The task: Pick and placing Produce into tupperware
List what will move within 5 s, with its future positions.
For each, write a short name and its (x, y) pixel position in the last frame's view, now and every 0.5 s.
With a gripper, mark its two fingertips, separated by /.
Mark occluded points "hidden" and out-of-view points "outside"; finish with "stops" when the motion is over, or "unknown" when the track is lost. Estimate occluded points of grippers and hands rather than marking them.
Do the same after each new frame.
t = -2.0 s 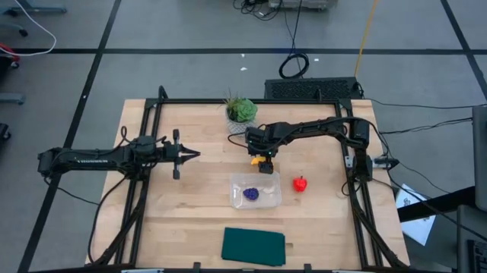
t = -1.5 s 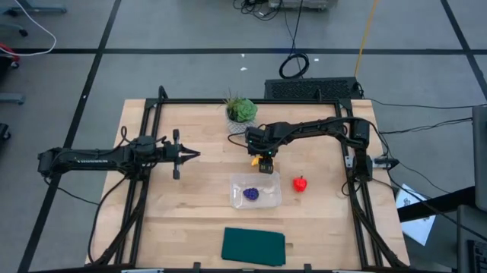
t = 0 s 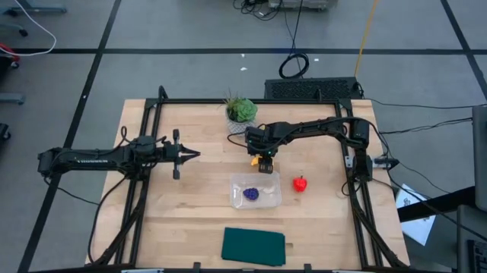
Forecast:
yellow banana: (262, 160) (259, 158) (259, 158) (260, 157) (258, 156) (255, 154) (256, 153) (259, 152) stops
robot's right gripper: (260, 163)/(260, 156) (257, 160)/(257, 154) (257, 160)/(258, 154) (257, 160)/(258, 153) (255, 157)/(256, 150) (254, 157)/(254, 150) (256, 156)/(255, 149) (260, 155)/(260, 148) (260, 155)/(260, 148) (262, 154)/(262, 147) (263, 150)/(263, 142)

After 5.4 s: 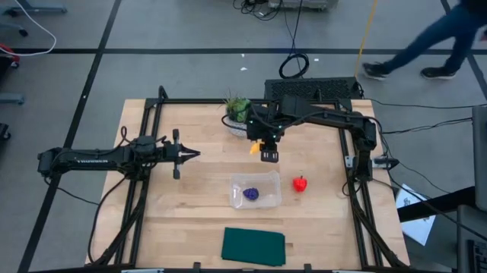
yellow banana: (261, 147) (261, 155) (261, 164) (262, 174) (262, 177) stops
robot's right gripper: (263, 151)/(263, 143) (262, 158)/(262, 150) (263, 169)/(263, 161) (264, 178)/(263, 170) (264, 177)/(263, 169) (262, 179)/(262, 171) (264, 178)/(264, 170) (261, 178)/(260, 170) stops

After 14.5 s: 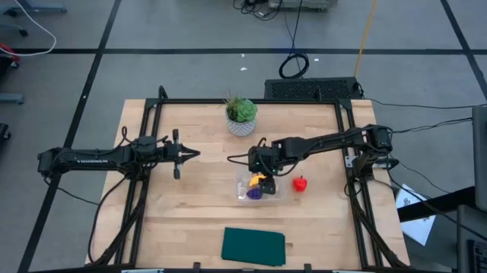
robot's right gripper: (258, 183)/(258, 172) (260, 181)/(260, 173) (260, 179)/(261, 175) (261, 177)/(261, 177) (262, 175)/(262, 175) (264, 171)/(264, 171) (265, 167)/(265, 167) (266, 155)/(266, 155) (277, 143)/(277, 143) (288, 145)/(288, 145) (287, 149)/(287, 149)

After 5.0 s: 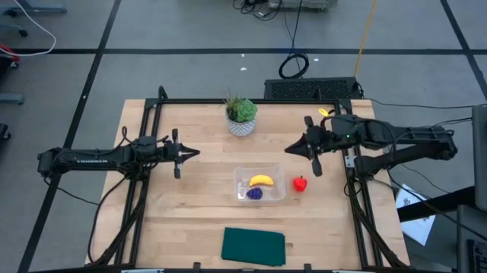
robot's left gripper: (200, 152)/(200, 153) (200, 152)/(200, 153) (200, 152)/(200, 153) (200, 150)/(200, 151) (200, 148)/(200, 149) (199, 143)/(199, 144) stops
robot's right gripper: (287, 149)/(287, 149) (287, 153)/(287, 153) (294, 152)/(294, 152) (295, 153)/(295, 153) (295, 149)/(295, 149) (297, 148)/(297, 148) (296, 150)/(296, 150) (296, 150)/(296, 150) (297, 157)/(297, 157) stops

